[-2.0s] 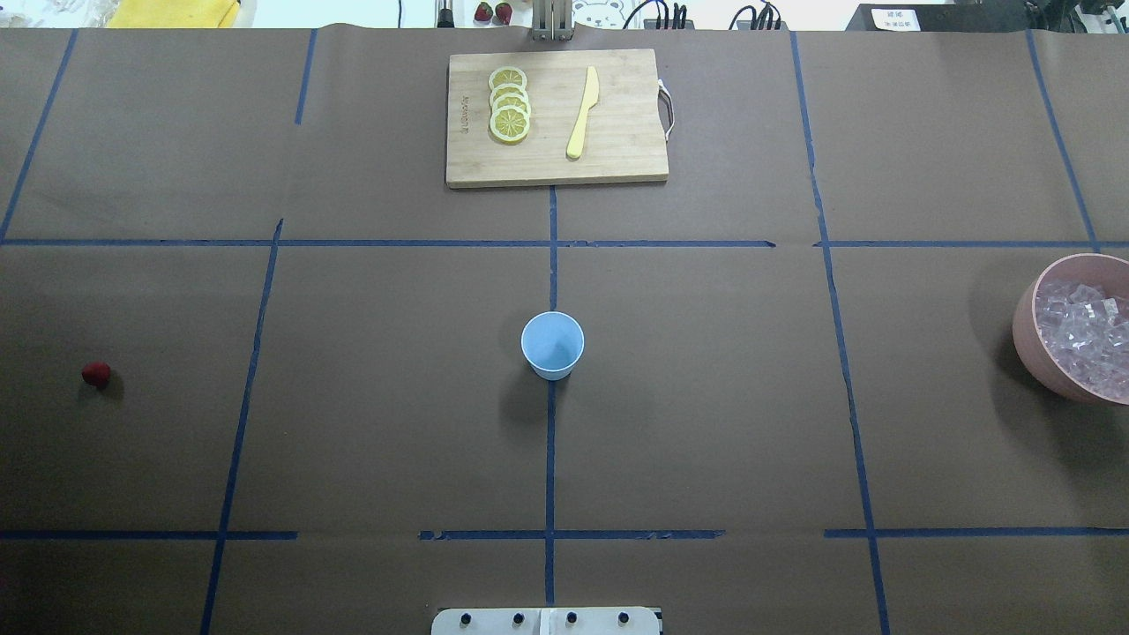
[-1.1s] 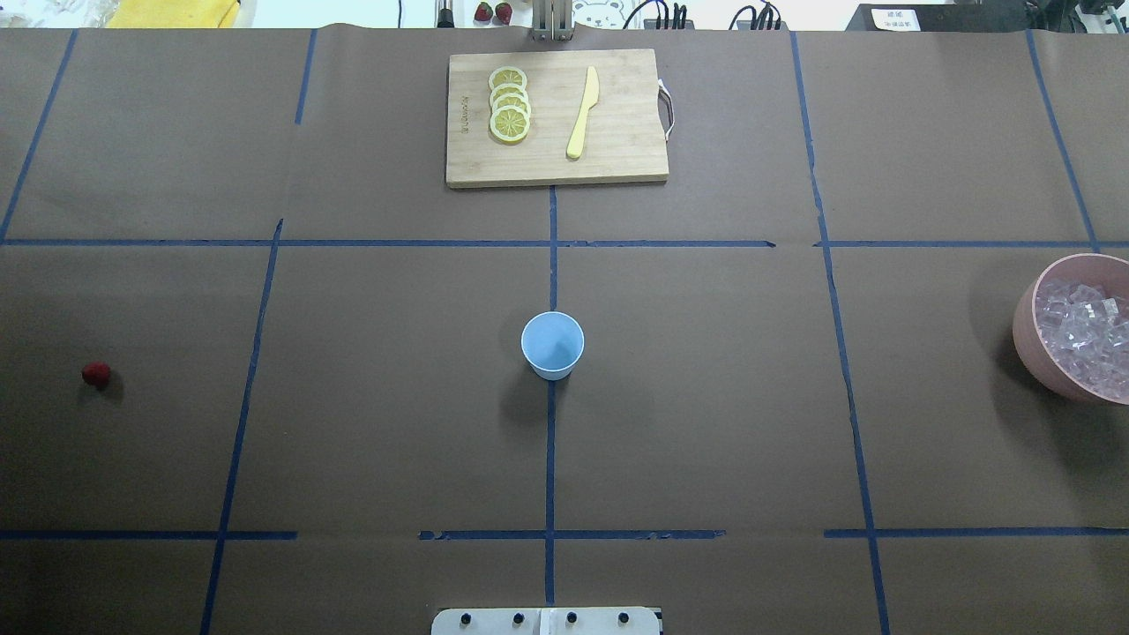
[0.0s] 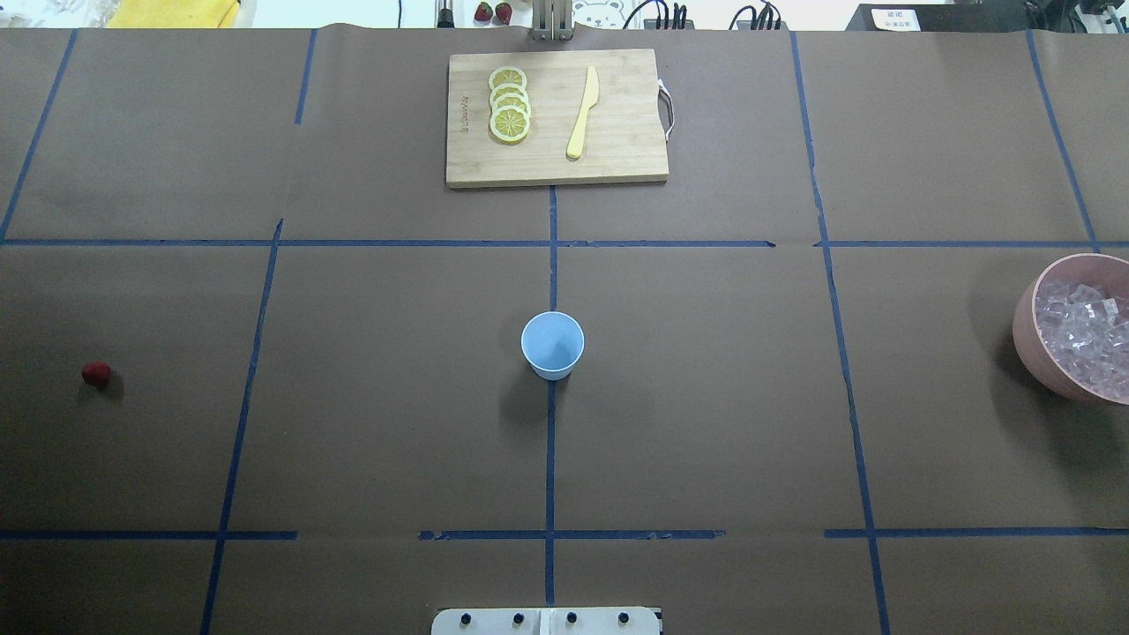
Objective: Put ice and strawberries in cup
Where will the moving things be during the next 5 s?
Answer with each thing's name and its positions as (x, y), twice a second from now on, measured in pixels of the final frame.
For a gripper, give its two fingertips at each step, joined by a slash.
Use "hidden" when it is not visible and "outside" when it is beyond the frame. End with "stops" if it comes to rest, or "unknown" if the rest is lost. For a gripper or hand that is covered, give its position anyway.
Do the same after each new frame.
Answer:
right gripper: outside outside outside (1085, 310)/(1127, 339) (1073, 320)/(1127, 347) (1066, 330)/(1127, 353) (1062, 334)/(1127, 356) (1053, 328)/(1120, 354) (1053, 328)/(1112, 353) (1056, 331)/(1103, 351) (1060, 333)/(1092, 347)

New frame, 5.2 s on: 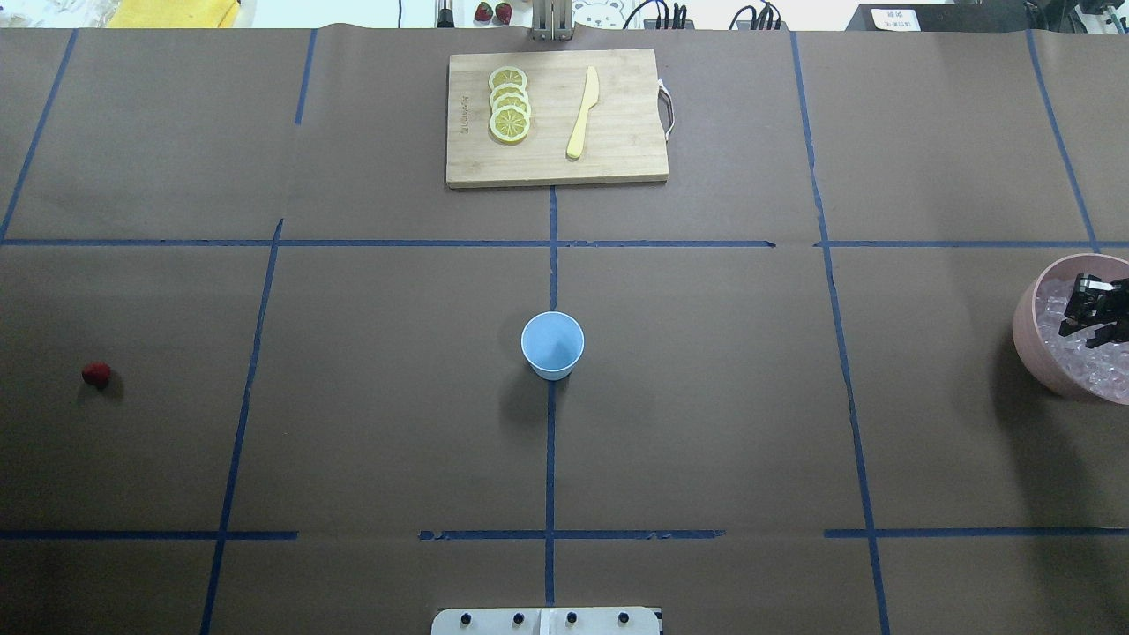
clear ice cube: (1076, 337) (1073, 331) (1027, 323) (836, 338) (633, 352) (587, 346) (549, 341) stops
right gripper: (1062, 333)/(1088, 346) (1057, 325)/(1084, 338) (1013, 316)/(1040, 331) (820, 331)/(845, 348) (616, 345)/(640, 364) (573, 338)/(597, 355) (535, 331)/(560, 348) (529, 326)/(568, 351) (552, 306)/(601, 342) (694, 272)/(753, 313) (816, 270)/(879, 299)

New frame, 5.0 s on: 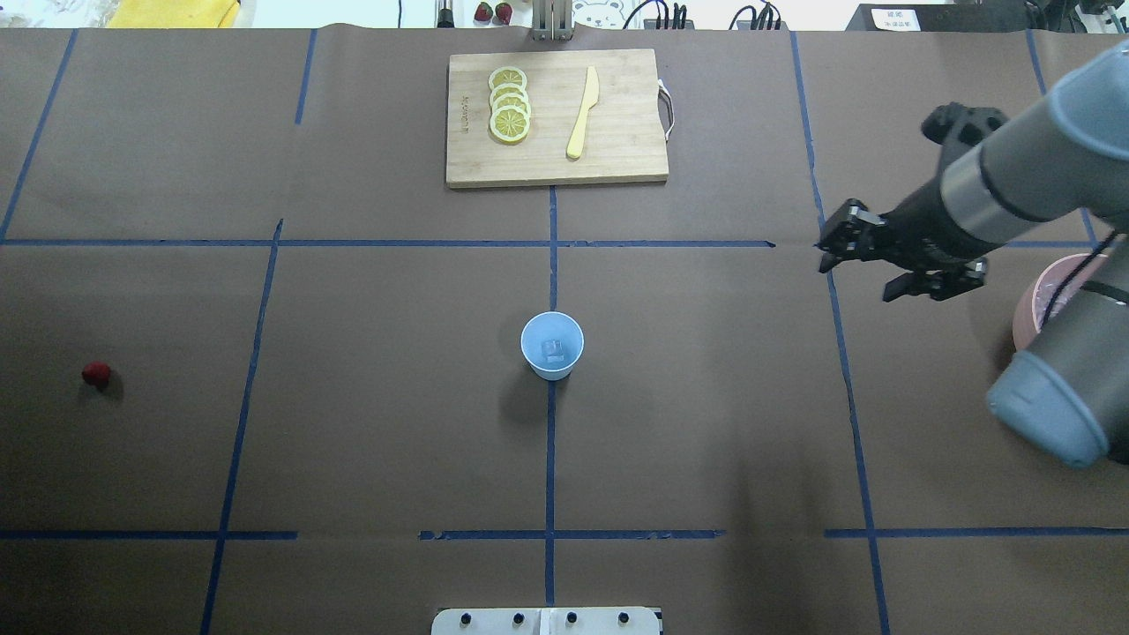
clear ice cube: hidden (1108, 342) (1108, 342) (1108, 342) (1108, 342) (1108, 342) (1108, 342) (1107, 339) (1104, 329) (1025, 302) (856, 302)
right gripper: (822, 270)/(886, 298) (1067, 272)/(1098, 267) (1111, 290)/(1127, 284) (1110, 312)/(1127, 301) (1101, 329)/(1121, 314) (1092, 345)/(1115, 328) (1099, 351)/(1115, 334) (1106, 346)/(1113, 332) (1103, 336)/(1110, 322) (1024, 312)/(1029, 296) (851, 312)/(866, 305)

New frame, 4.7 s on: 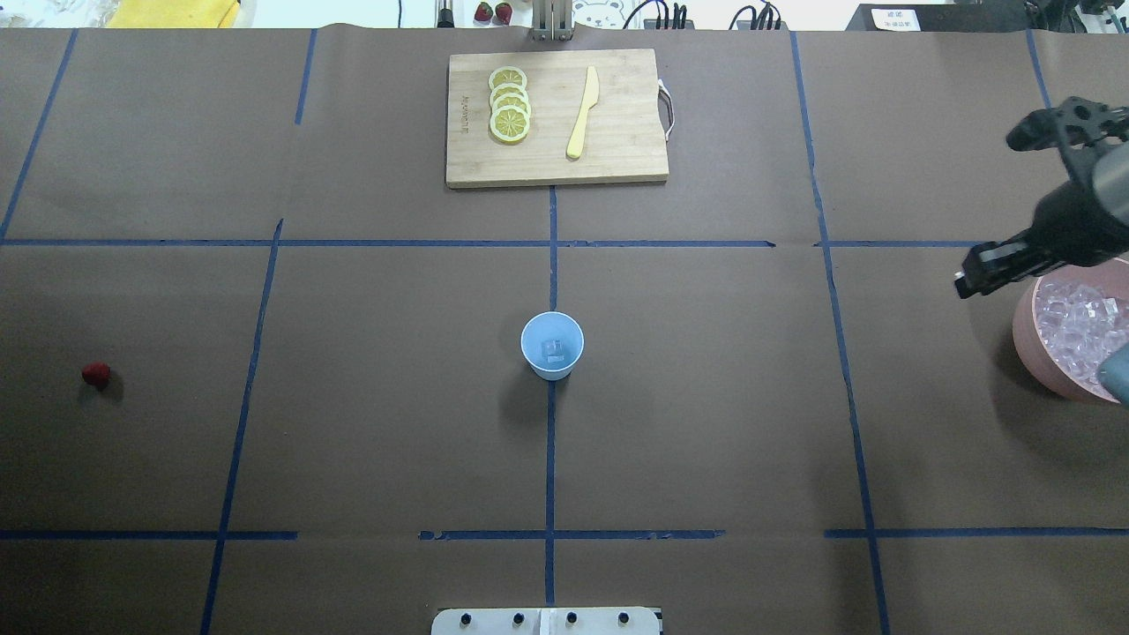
clear ice cube: (961, 282) (761, 320) (630, 339) (572, 342) (566, 347) (559, 353) stops
right gripper: (961, 293)/(965, 277) (752, 328)/(775, 327) (620, 343)/(644, 344) (562, 344)/(587, 344) (551, 344)/(584, 346) (540, 344)/(581, 347) (541, 327)/(592, 333) (627, 311)/(690, 318) (773, 299)/(846, 306) (937, 290)/(994, 286) (1050, 287)/(1082, 275)

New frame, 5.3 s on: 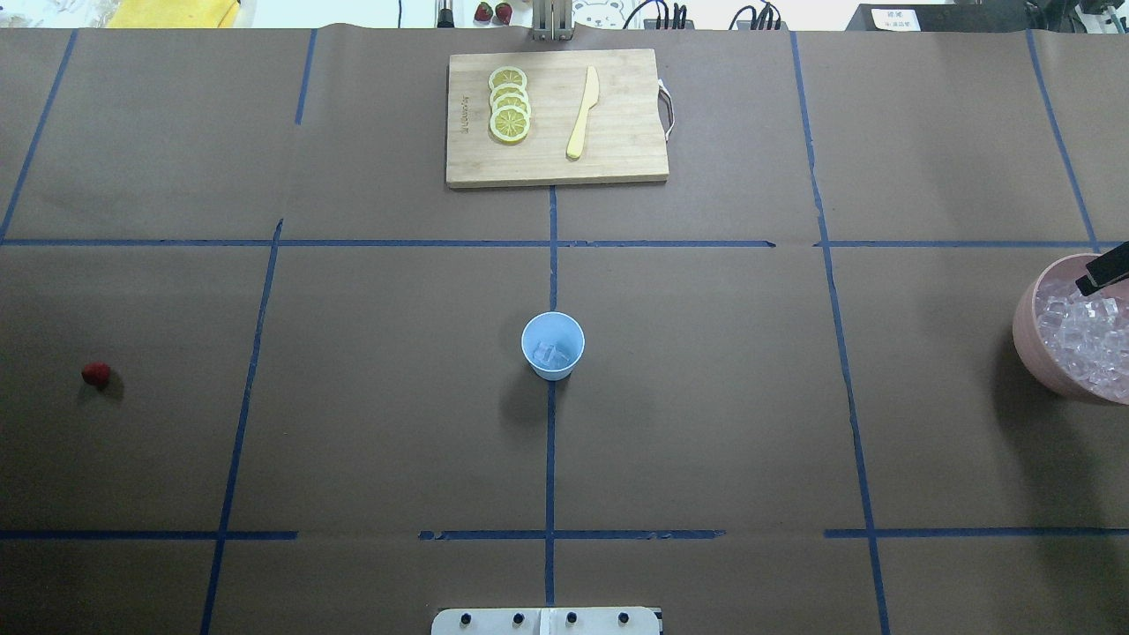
clear ice cube: (1081, 317) (1081, 317) (1081, 317) (1081, 317) (1081, 317) (1081, 317) (1068, 307) (1048, 293) (992, 282) (781, 290) (664, 296)
right gripper: (1081, 289)/(1104, 277) (1086, 301)/(1106, 287) (1090, 312)/(1107, 297) (1090, 318)/(1104, 303) (1085, 320)/(1098, 305) (1081, 322)/(1091, 308) (1064, 311)/(1076, 301) (1040, 294)/(1057, 290) (981, 282)/(1002, 283) (763, 290)/(788, 297) (648, 296)/(671, 306)

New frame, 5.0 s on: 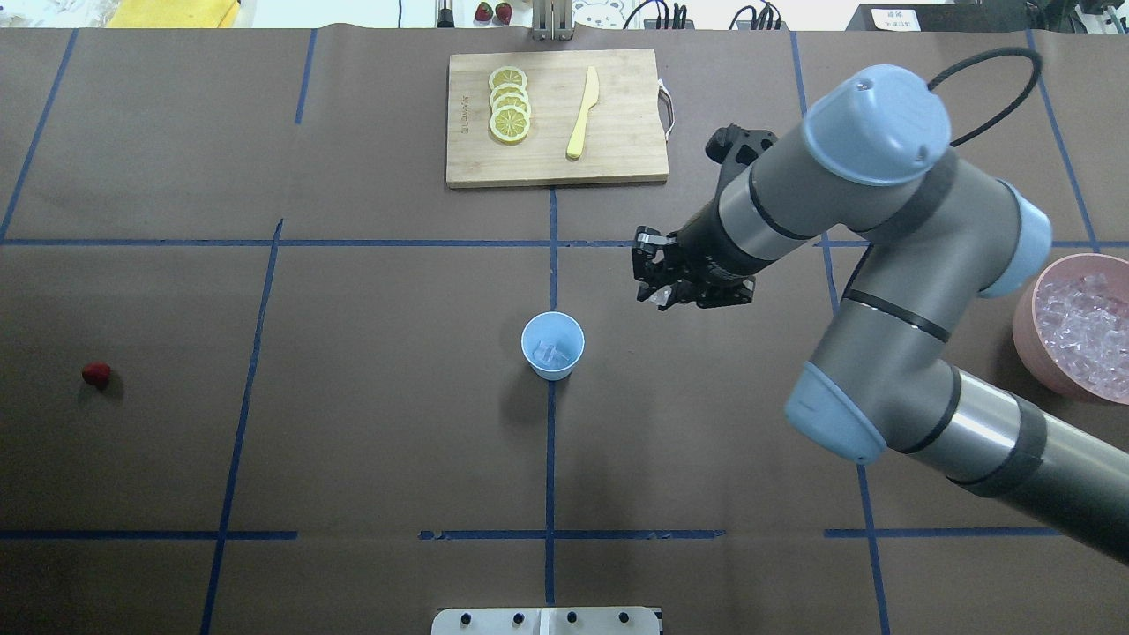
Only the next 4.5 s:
clear ice cube: (658, 296) (598, 327) (542, 356) stops
right gripper: (642, 296)/(665, 307) (584, 324)/(607, 337) (529, 351)/(552, 365) (530, 348)/(554, 361) (531, 345)/(555, 357) (569, 320)/(607, 339) (641, 275)/(702, 307) (692, 243)/(769, 284) (788, 261)/(867, 295) (808, 267)/(887, 299)
left gripper: outside outside outside outside outside outside outside outside (65, 349)/(0, 349) (90, 345)/(19, 349)

